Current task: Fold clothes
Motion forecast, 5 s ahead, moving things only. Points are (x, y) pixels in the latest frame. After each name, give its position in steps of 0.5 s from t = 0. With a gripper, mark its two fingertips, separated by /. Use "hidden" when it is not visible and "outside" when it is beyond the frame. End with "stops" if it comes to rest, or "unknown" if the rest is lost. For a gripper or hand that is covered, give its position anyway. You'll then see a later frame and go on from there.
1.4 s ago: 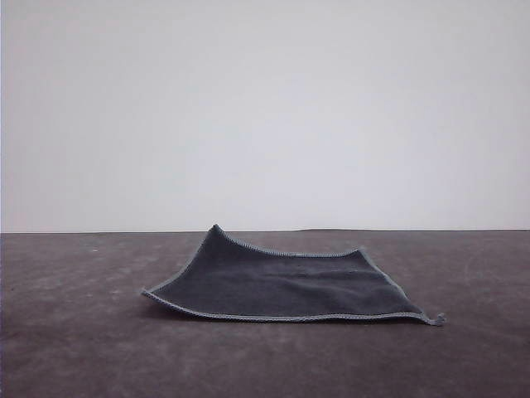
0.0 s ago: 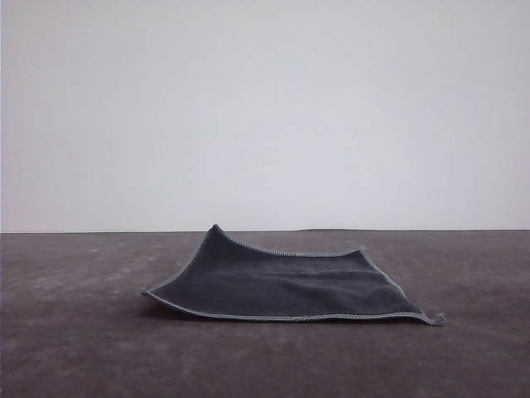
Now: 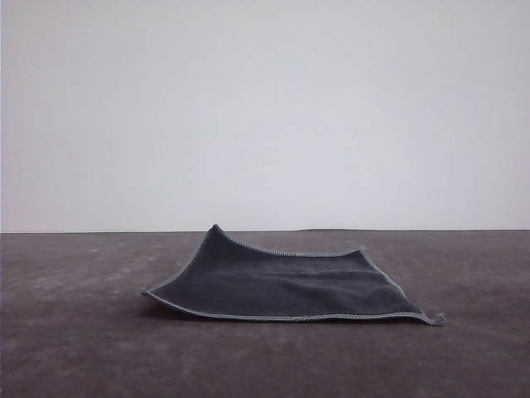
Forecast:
robot's left gripper: outside outside/(8, 89) outside/(19, 69) outside/(49, 78) (97, 181)/(142, 154) (163, 230)/(199, 212) (208, 258)/(239, 241) (226, 259)/(256, 241) (210, 258)/(239, 241) (220, 250)/(222, 249) (216, 234)/(216, 234)
robot's right gripper: outside outside (519, 117)/outside (498, 122)/outside (423, 185)/(465, 212) (384, 236)/(418, 261) (371, 236)/(401, 259) (346, 234)/(368, 261) (342, 249)/(350, 259) (344, 260)/(344, 260) (347, 257)/(347, 257)

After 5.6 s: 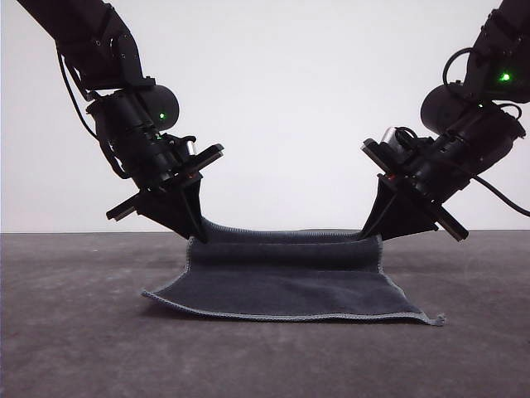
grey and purple cloth: (285, 279) (284, 275) (284, 272) (282, 292) (282, 292) (282, 292) (282, 291) (282, 291) (279, 291) (265, 289) (234, 278)
robot's left gripper: (205, 244)/(205, 243) (205, 235)/(206, 235) (193, 236)/(194, 235) (145, 241)/(193, 208) (90, 94)/(134, 60) (43, 139)/(88, 106) stops
robot's right gripper: (360, 242)/(360, 242) (357, 210)/(357, 210) (376, 235)/(376, 236) (410, 177)/(428, 194) (457, 111)/(478, 133) (449, 186)/(476, 207) (411, 262)/(445, 288) (381, 281)/(411, 310) (385, 306)/(387, 308) (340, 286)/(340, 286) (238, 251)/(238, 252)

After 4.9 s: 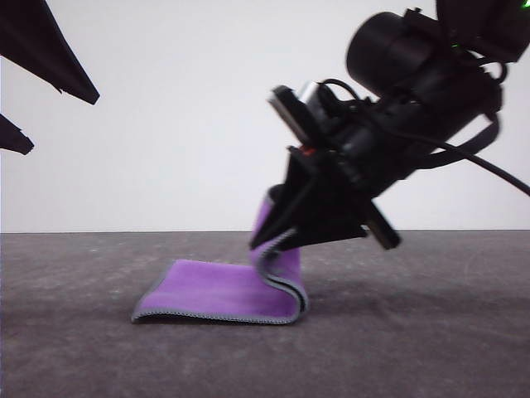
grey and purple cloth: (238, 279) (219, 272) (213, 278) (210, 281) stops
robot's left gripper: (44, 139)/(89, 105) (44, 139)/(89, 105) (44, 139)/(89, 105) (44, 139)/(89, 105) (44, 139)/(89, 105) (69, 118)/(69, 118) (71, 116)/(71, 116) outside outside outside outside
robot's right gripper: (257, 250)/(257, 250) (191, 248)/(192, 249) (155, 192)/(177, 225) (319, 141)/(343, 151) (414, 138)/(438, 146) (431, 148)/(432, 149) (430, 144)/(431, 144) stops

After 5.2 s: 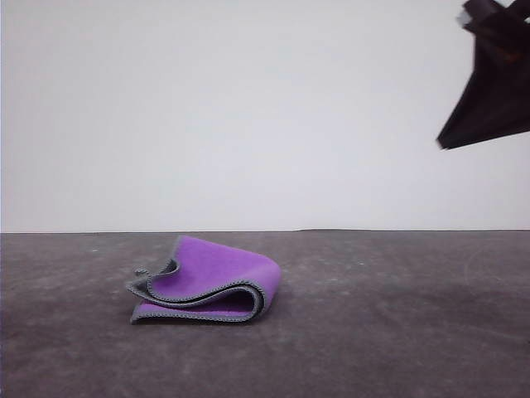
robot's right gripper: (443, 141)/(444, 142) outside outside outside stops

